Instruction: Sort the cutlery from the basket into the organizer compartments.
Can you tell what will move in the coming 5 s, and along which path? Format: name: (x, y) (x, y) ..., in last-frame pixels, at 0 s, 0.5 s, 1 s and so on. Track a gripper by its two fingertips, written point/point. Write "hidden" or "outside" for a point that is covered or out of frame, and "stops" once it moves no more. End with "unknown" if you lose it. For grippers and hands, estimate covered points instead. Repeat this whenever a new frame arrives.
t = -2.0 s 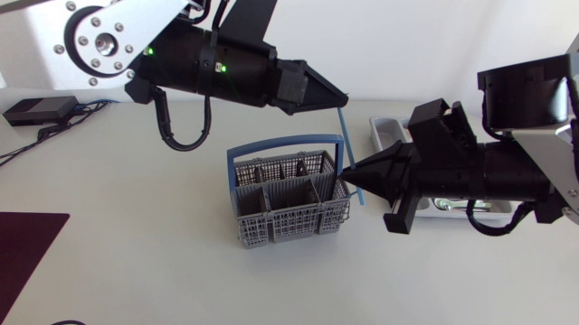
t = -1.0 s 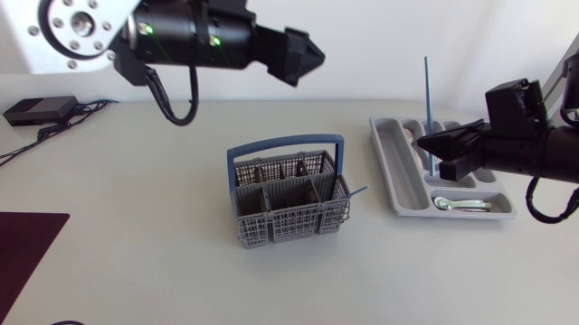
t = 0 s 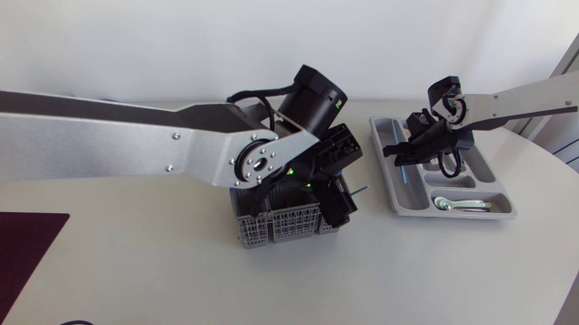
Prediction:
blue chopstick: (399, 153) (396, 167) (395, 172) (395, 172) (395, 172) (395, 172) hidden hidden hidden hidden (395, 172)
blue chopstick: (341, 198) (341, 198) hidden hidden hidden (319, 138) (324, 141) (327, 142) (327, 140) (330, 141) (413, 113)
robot's left gripper: (326, 169)/(347, 208) (337, 168)/(356, 208) (353, 182)/(362, 202) (359, 196)/(360, 199) (347, 193)/(347, 193) (328, 123)/(328, 123) (323, 107)/(324, 107) (328, 111)/(328, 111) (326, 107)/(326, 107) (304, 64)/(329, 52) outside
robot's right gripper: (396, 166)/(397, 166) (391, 173)/(403, 173) (394, 177)/(417, 174) (397, 182)/(424, 177) (391, 181)/(420, 174) (383, 161)/(417, 146) (347, 172)/(377, 146) (322, 175)/(344, 153) (323, 172)/(327, 169) (328, 175)/(329, 175) (398, 146)/(399, 146)

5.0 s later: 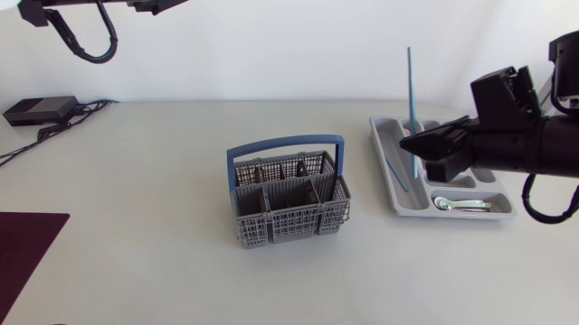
blue chopstick: (413, 113) (417, 136) (400, 156) (395, 169) (392, 180) (392, 180) (392, 180) hidden hidden hidden (392, 180)
gray cutlery basket with blue handle: (289, 193) (289, 193) (289, 193) (289, 193) (288, 193) (285, 193) (279, 191) (279, 191) (279, 189) (279, 185) (279, 180)
robot's left gripper: outside (189, 77)/(225, 79) (181, 127)/(215, 139) (177, 159)/(209, 173) (203, 190)/(232, 210) (215, 188)/(242, 207) (212, 182)/(232, 194) (207, 197)/(210, 201) (222, 227)/(222, 228) (232, 206)/(232, 206) (232, 202)/(232, 202)
robot's right gripper: (398, 146)/(399, 146) (412, 157)/(413, 157) (397, 172)/(398, 172) (400, 176)/(414, 175) (361, 178)/(384, 170) (345, 193)/(368, 181) (349, 191)/(370, 181) (351, 198)/(370, 188) (343, 201)/(345, 200) (340, 193)/(340, 193) (339, 189)/(339, 189)

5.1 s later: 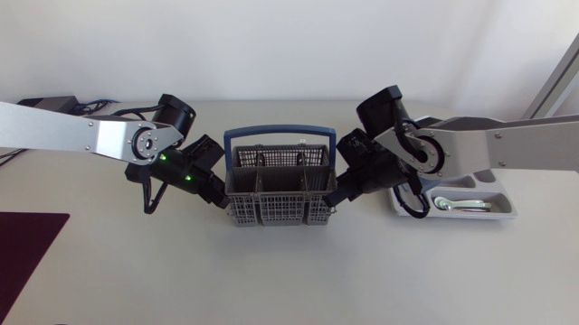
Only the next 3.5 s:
robot's left gripper: (231, 201)/(231, 201) (229, 201)/(229, 201) (207, 190)/(207, 190) (166, 159)/(188, 174) (132, 150)/(166, 169) (90, 156)/(134, 173) (83, 187)/(127, 196) (79, 203)/(128, 206)
robot's right gripper: (337, 190)/(337, 190) (336, 190)/(336, 190) (366, 179)/(366, 179) (400, 170)/(429, 157) (433, 174)/(481, 157) (456, 178)/(512, 162) (460, 190)/(518, 180) (455, 200)/(508, 199)

